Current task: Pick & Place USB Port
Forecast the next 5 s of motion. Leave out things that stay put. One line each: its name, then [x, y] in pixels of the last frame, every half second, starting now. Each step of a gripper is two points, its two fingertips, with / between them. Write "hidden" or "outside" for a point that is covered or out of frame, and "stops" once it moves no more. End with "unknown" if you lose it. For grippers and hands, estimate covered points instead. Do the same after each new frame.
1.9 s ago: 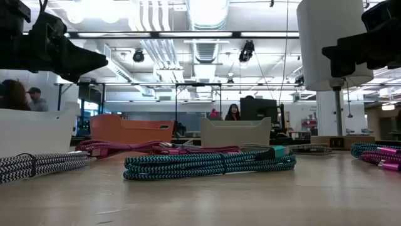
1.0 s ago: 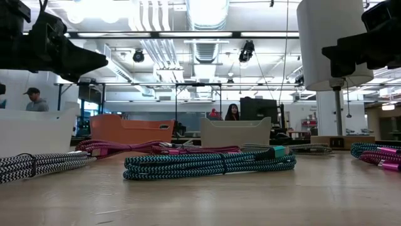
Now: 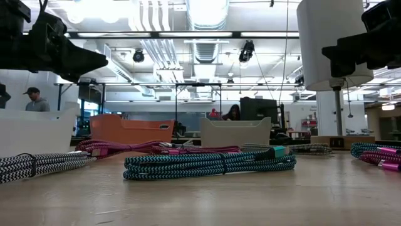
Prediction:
robot's left gripper: [106, 70]/[104, 67] [106, 70]/[104, 67] [106, 70]/[104, 67] [106, 70]/[104, 67] [106, 70]/[104, 67] [106, 70]/[104, 67] [106, 68]/[105, 65] [107, 67]/[105, 62] [107, 56]/[106, 51] [110, 46]/[108, 40] [127, 31]/[127, 26]
robot's right gripper: [337, 45]/[324, 52] [337, 45]/[324, 52] [337, 45]/[324, 52] [337, 45]/[324, 52] [337, 45]/[324, 52] [337, 45]/[324, 52] [337, 48]/[324, 49] [337, 42]/[324, 50] [336, 30]/[323, 40] [331, 8]/[320, 20] [297, 30]/[294, 40]

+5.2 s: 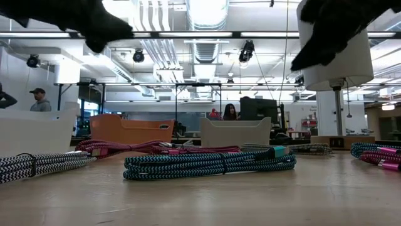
black-and-white braided USB cable: [286, 149] [286, 149] [286, 149] [286, 149] [286, 149] [273, 134] [249, 111] [241, 108] [233, 106] [229, 108] [232, 116]
robot's left gripper: [135, 41]/[134, 36] [144, 45]/[144, 41] [148, 57]/[148, 53] [148, 60]/[148, 56] [148, 60]/[148, 56] [148, 61]/[148, 57] [148, 63]/[148, 59] stops
robot's right gripper: [293, 68]/[292, 73] [277, 120]/[277, 119] [269, 143]/[270, 139] [267, 147]/[270, 142] [273, 153]/[274, 151] [266, 142]/[266, 142] [222, 88]/[222, 88] [218, 91]/[218, 90] [224, 104]/[225, 103] [229, 109]/[229, 109] [226, 116]/[227, 115]

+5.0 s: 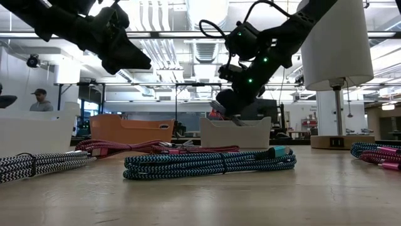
black-and-white braided USB cable: [179, 148] [179, 148] [179, 148] [179, 148] [177, 147] [178, 146] [193, 130] [216, 89] [230, 108] [236, 124] hidden
robot's left gripper: [148, 65]/[148, 61] [148, 65]/[148, 61] [148, 65]/[149, 61] [148, 65]/[148, 61] [149, 71]/[149, 66] stops
robot's right gripper: [226, 116]/[227, 115] [223, 116]/[227, 114] [203, 104]/[206, 103] [193, 115]/[193, 116] [188, 143]/[185, 140] [184, 156]/[184, 155] [198, 125]/[198, 125] [224, 79]/[224, 79] [238, 109]/[238, 109] [238, 125]/[238, 125] [238, 137]/[238, 137]

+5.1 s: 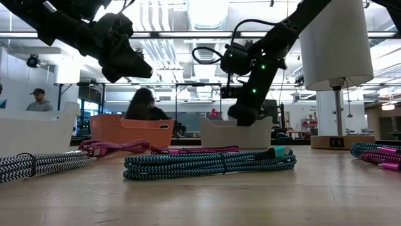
black-and-white braided USB cable: [40, 166] [40, 166] [40, 166] [40, 166] [40, 166] [42, 164] [80, 122] [140, 74] [189, 46] [213, 44] [219, 48]
robot's left gripper: [149, 73]/[149, 69] [149, 73]/[150, 68] [151, 57]/[152, 52] [122, 89]/[127, 82] [63, 137]/[70, 134] [55, 166]/[59, 166] [106, 109]/[106, 108] [155, 48]/[155, 47] [198, 21]/[198, 20] [218, 23]/[219, 23] [219, 23]/[219, 22]
robot's right gripper: [238, 135]/[238, 135] [235, 131]/[236, 130] [220, 118]/[223, 115] [214, 107]/[217, 104] [215, 108]/[217, 105] [215, 108]/[217, 105] [213, 101]/[215, 99] [225, 30]/[224, 34] [233, 46]/[231, 51] [221, 48]/[220, 53] [216, 43]/[215, 47]

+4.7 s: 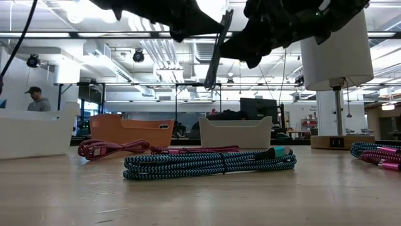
robot's left gripper: [218, 28]/[218, 28] [218, 23]/[219, 22] [217, 29]/[218, 26] [207, 50]/[210, 48] [180, 37]/[182, 33] [167, 43]/[168, 39] [166, 42]/[167, 39] [165, 44]/[167, 40] [157, 58]/[159, 53] [156, 54]/[158, 49] [162, 67]/[164, 63]
robot's right gripper: [219, 50]/[218, 54] [216, 44]/[215, 46] [215, 49]/[215, 50] [220, 60]/[221, 60] [224, 96]/[224, 96] [225, 124]/[225, 124] [232, 136]/[233, 135] [233, 128]/[235, 125] [228, 94]/[230, 92] [224, 92]/[225, 92] [232, 92]/[232, 92]

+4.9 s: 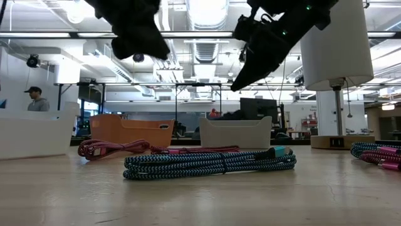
pink braided USB cable: [114, 149] [114, 149] [114, 149] [113, 150] [115, 150] [116, 151] [124, 137] [137, 115] [140, 108] [132, 118] [130, 126]
robot's left gripper: [164, 58]/[166, 54] [149, 91]/[152, 89] [132, 118]/[135, 118] [121, 137]/[124, 139] [119, 148]/[123, 150] [116, 154]/[120, 155] [128, 146]/[128, 146] [140, 105]/[140, 105] [139, 103]/[139, 103] [129, 113]/[130, 113] [126, 125]/[126, 125]

